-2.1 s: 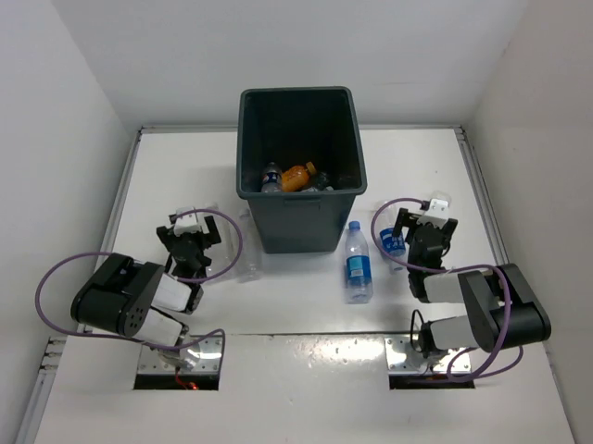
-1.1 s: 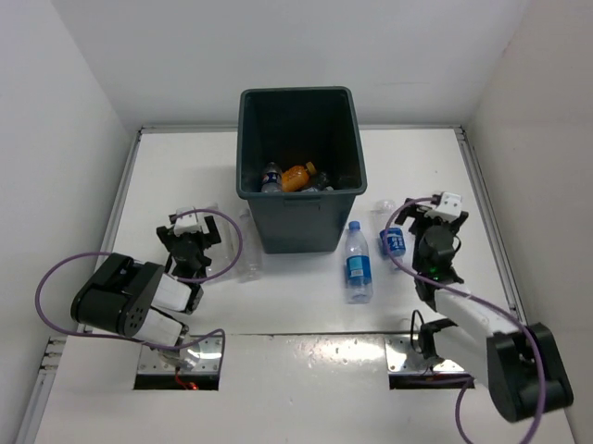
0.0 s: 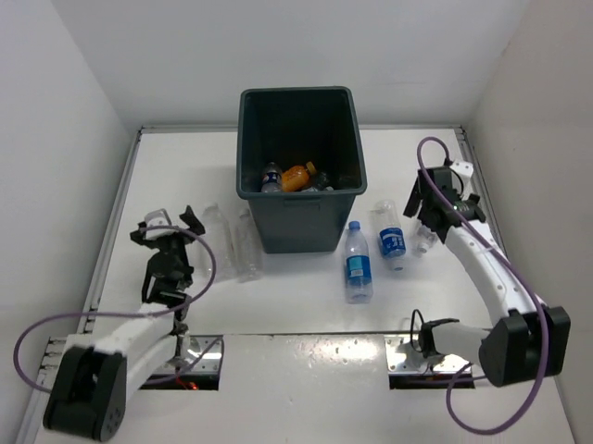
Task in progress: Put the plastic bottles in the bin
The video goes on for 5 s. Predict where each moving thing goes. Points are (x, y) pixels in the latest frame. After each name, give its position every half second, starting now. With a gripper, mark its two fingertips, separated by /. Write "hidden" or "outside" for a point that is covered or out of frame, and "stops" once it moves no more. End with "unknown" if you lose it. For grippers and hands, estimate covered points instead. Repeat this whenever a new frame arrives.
clear bottle with blue and orange label: (432, 222) (432, 222) (434, 222) (436, 214) (439, 160) (385, 104) (316, 114) (301, 154) (304, 173) stops
robot's left gripper: (155, 217)/(188, 206) (151, 217)/(185, 205) (155, 227)/(188, 215) (153, 229)/(187, 217) (160, 226)/(195, 216) (160, 231)/(194, 221) (162, 232)/(196, 222) (164, 233)/(198, 223) stops
robot's right gripper: (419, 211)/(454, 223) (414, 207)/(444, 222) (423, 220)/(451, 235) (416, 227)/(437, 239) (426, 157)/(441, 172) (372, 85)/(388, 95) (295, 131)/(313, 130) (281, 158)/(308, 155) (345, 87)/(382, 92) (417, 137)/(454, 154) (383, 218)/(413, 232)

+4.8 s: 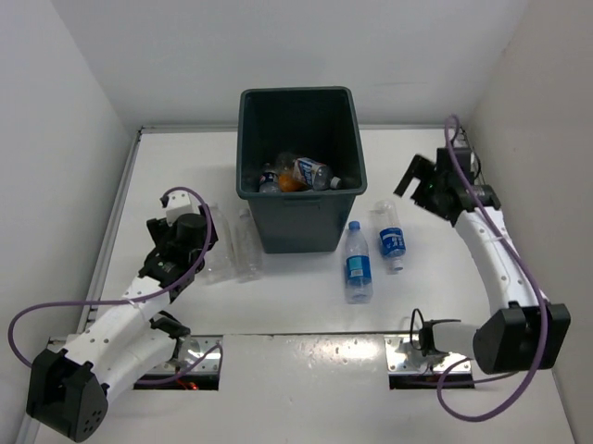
blue-label bottle with white cap: (390, 235) (390, 235) (394, 230) (402, 200) (399, 88) (293, 104) (283, 133) (293, 174) (293, 179) stops
robot's right gripper: (397, 191)/(428, 207) (381, 238)/(411, 252) (377, 243)/(401, 254) (395, 201)/(415, 213) (380, 93)/(399, 107) (277, 135)/(299, 137) (266, 128)/(296, 128) (355, 77)/(390, 90) (408, 163)/(431, 188) (357, 243)/(382, 262) (347, 256)/(369, 271)

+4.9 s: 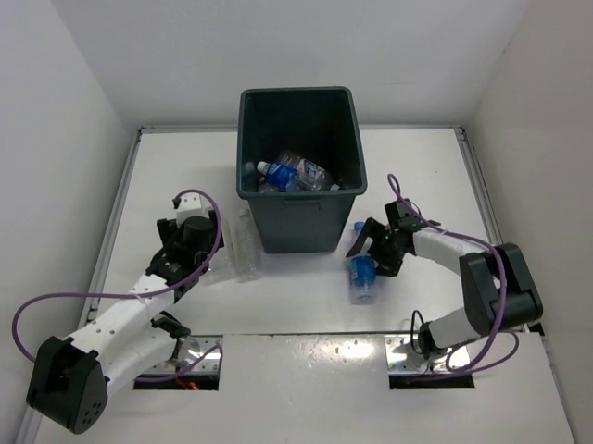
blue-label bottle with blue cap: (362, 265) (372, 258) (410, 168) (431, 84) (348, 56) (298, 130) (271, 179) stops
robot's left gripper: (176, 235)/(210, 229) (176, 235)/(210, 229) (176, 235)/(210, 229) (176, 235)/(210, 229) (175, 235)/(209, 229) (174, 234)/(208, 227) (174, 233)/(208, 226) (190, 236)/(224, 232) (186, 237)/(218, 231) (191, 235)/(223, 230) (189, 227)/(221, 221)
robot's right gripper: (348, 256)/(372, 272) (364, 248)/(379, 262) (401, 161)/(415, 176) (424, 75)/(439, 92) (331, 46)/(352, 49) (288, 71)/(319, 72) (337, 81)/(374, 93) (372, 198)/(406, 210) (373, 206)/(409, 209) (360, 207)/(396, 204) (344, 201)/(379, 193)

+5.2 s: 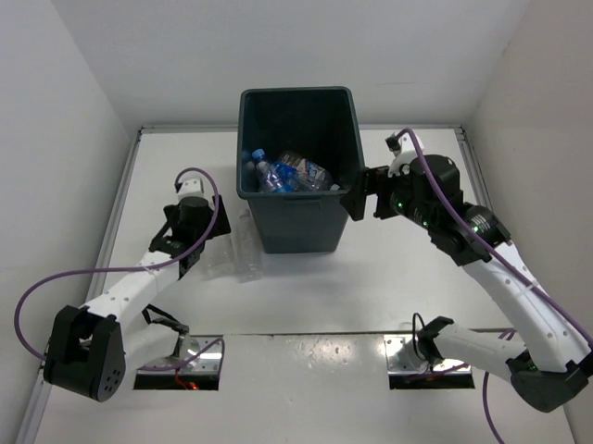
large square clear juice bottle: (216, 240) (214, 240) (207, 202) (193, 155) (225, 113) (278, 86) (298, 110) (319, 139) stops
robot's left gripper: (190, 225)/(222, 218) (197, 239)/(228, 233) (205, 243)/(231, 238) (176, 169)/(203, 155) (175, 94)/(206, 81) (267, 94)/(299, 99) (273, 99)/(310, 108) (264, 89)/(303, 97) (140, 101)/(173, 83) (188, 210)/(212, 193) (223, 232)/(248, 221)

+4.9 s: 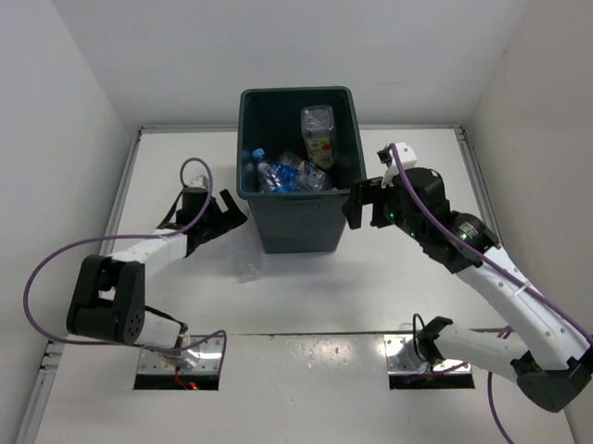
slim clear unlabelled bottle: (247, 246) (242, 247) (232, 236) (198, 169) (173, 103) (251, 88) (287, 155) (316, 170) stops
robot's left gripper: (220, 230)/(245, 217) (232, 237)/(256, 228) (230, 225)/(246, 218) (178, 156)/(197, 146) (136, 75)/(162, 64) (238, 50)/(266, 52) (262, 73)/(301, 81) (242, 79)/(280, 85) (173, 137)/(208, 130) (165, 199)/(197, 188) (174, 209)/(206, 204)
robot's right gripper: (344, 207)/(380, 198) (344, 207)/(380, 198) (343, 207)/(379, 198) (341, 209)/(377, 199) (341, 209)/(377, 199) (340, 210)/(375, 200) (339, 210)/(375, 199) (344, 205)/(381, 198) (368, 199)/(408, 198) (384, 211)/(424, 215) (384, 240)/(422, 241)

